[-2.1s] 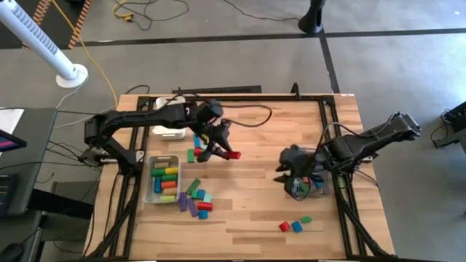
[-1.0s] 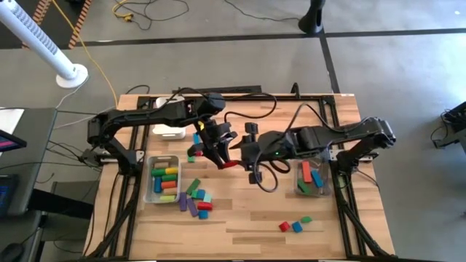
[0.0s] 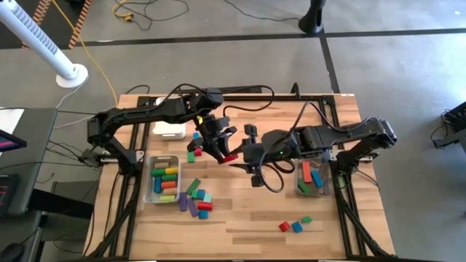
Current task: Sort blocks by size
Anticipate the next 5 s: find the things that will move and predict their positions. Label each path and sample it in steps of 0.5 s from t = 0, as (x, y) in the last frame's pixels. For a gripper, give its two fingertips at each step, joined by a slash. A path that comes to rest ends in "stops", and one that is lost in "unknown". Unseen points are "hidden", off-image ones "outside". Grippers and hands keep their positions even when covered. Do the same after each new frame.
long red block: (228, 159) (243, 163) (256, 166) hidden hidden hidden hidden hidden hidden hidden (309, 184)
robot's left gripper: (229, 159)/(225, 161) (230, 159)/(226, 161) (225, 146)/(219, 153) (204, 139)/(204, 149) (196, 136)/(201, 144) (195, 132)/(202, 138) (190, 139)/(197, 146) (194, 152)/(197, 161) (192, 167)/(197, 176) (191, 173)/(197, 183) (191, 179)/(197, 188)
robot's right gripper: (230, 165)/(229, 154) (230, 163)/(229, 157) (271, 170)/(272, 165) (303, 174)/(305, 169) (310, 174)/(313, 171) (310, 178)/(314, 176) (305, 180)/(309, 177) (296, 179)/(301, 173) (296, 178)/(300, 172) (290, 174)/(294, 168) (289, 174)/(293, 168)

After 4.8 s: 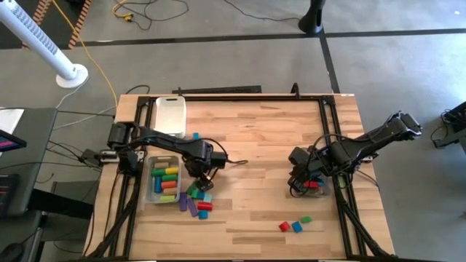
long green block: (193, 186) hidden hidden hidden (258, 137) (263, 136) (266, 135) (270, 141) (288, 158) (317, 175) (316, 176)
robot's left gripper: (193, 176)/(198, 186) (193, 180)/(196, 186) (209, 173)/(210, 177) (250, 132)/(251, 135) (262, 131)/(262, 135) (268, 129)/(267, 134) (269, 130)/(268, 134) (266, 131)/(264, 139) (238, 131)/(235, 141) (208, 139)/(205, 150) (199, 151)/(198, 160)
robot's right gripper: (289, 174)/(293, 168) (289, 174)/(293, 168) (285, 174)/(289, 168) (267, 166)/(270, 160) (259, 146)/(266, 136) (256, 147)/(261, 135) (257, 143)/(260, 137) (258, 146)/(261, 141) (285, 169)/(288, 166) (320, 184)/(324, 181) (316, 187)/(320, 184)

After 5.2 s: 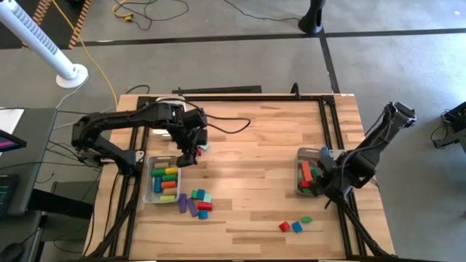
long green block: (315, 176) (303, 176) stops
red cube: (197, 152) (197, 152) hidden (197, 152) (197, 154) (197, 157) (197, 160) stops
robot's left gripper: (197, 154)/(196, 163) (191, 150)/(194, 159) (194, 145)/(199, 152) (196, 140)/(202, 147) (197, 143)/(203, 150) (202, 153)/(205, 160) (196, 152)/(201, 159) (204, 149)/(210, 155) (202, 148)/(209, 153) (201, 153)/(209, 158) (203, 158)/(208, 162)

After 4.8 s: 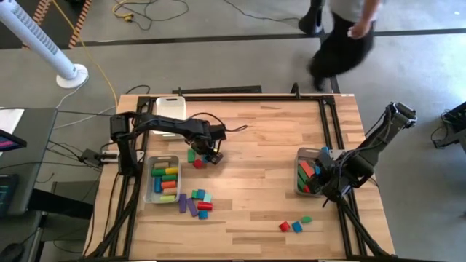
long blue block: (205, 156) (219, 155) (235, 157) (245, 167) (242, 174) (240, 176) (240, 175) (254, 176) (286, 178) (304, 179) (310, 181)
robot's left gripper: (203, 154)/(210, 159) (208, 158)/(211, 161) (240, 160)/(240, 162) (245, 171)/(244, 173) (239, 179)/(238, 180) (239, 179)/(237, 180) (239, 179)/(237, 180) (240, 167)/(237, 169) (227, 149)/(227, 153) (207, 148)/(208, 154) (197, 149)/(199, 155)
robot's right gripper: (308, 180)/(315, 176) (307, 182)/(314, 178) (289, 184)/(293, 178) (269, 167)/(270, 155) (251, 176)/(252, 161) (242, 180)/(242, 167) (241, 178)/(241, 173) (254, 178)/(254, 173) (289, 180)/(290, 175) (314, 181)/(317, 176) (318, 185)/(322, 182)

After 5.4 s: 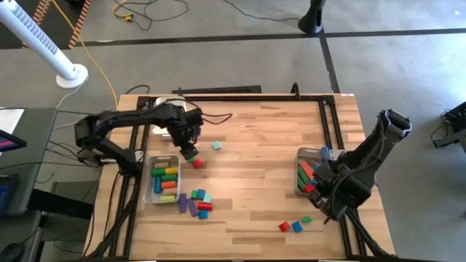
robot's left gripper: (185, 150)/(189, 155) (186, 151)/(190, 156) (188, 164)/(191, 170) (189, 178)/(189, 185) (186, 192)/(182, 199) (192, 200)/(186, 207) (195, 204)/(188, 211) (197, 206)/(191, 212) (199, 205)/(193, 212) (202, 205)/(195, 212) (202, 203)/(195, 209)
robot's right gripper: (317, 185)/(320, 182) (316, 186)/(319, 183) (316, 187)/(320, 184) (316, 189)/(321, 185) (315, 189)/(322, 184) (314, 188)/(321, 182) (313, 189)/(320, 182) (312, 189)/(319, 183) stops

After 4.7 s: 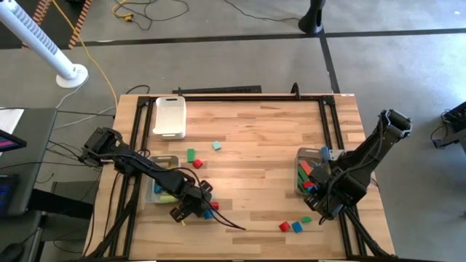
long purple block: hidden hidden hidden hidden hidden (231, 178) (236, 174) (238, 172) (238, 172) (244, 175) hidden
robot's left gripper: (202, 205)/(195, 211) (203, 201)/(198, 207) (199, 197)/(196, 201) (216, 188)/(213, 192) (223, 179)/(220, 183) (228, 178)/(224, 181) (236, 175)/(233, 177) (238, 172)/(235, 173) (237, 173)/(234, 174) (243, 168)/(237, 171) (236, 161)/(229, 166)
robot's right gripper: (310, 191)/(317, 185) (310, 192)/(316, 186) (307, 194)/(314, 187) (288, 196)/(291, 186) (258, 183)/(259, 172) (251, 176)/(251, 164) (248, 174)/(247, 162) (242, 178)/(242, 166) (241, 175)/(241, 169) (244, 176)/(245, 171) (280, 182)/(281, 177)

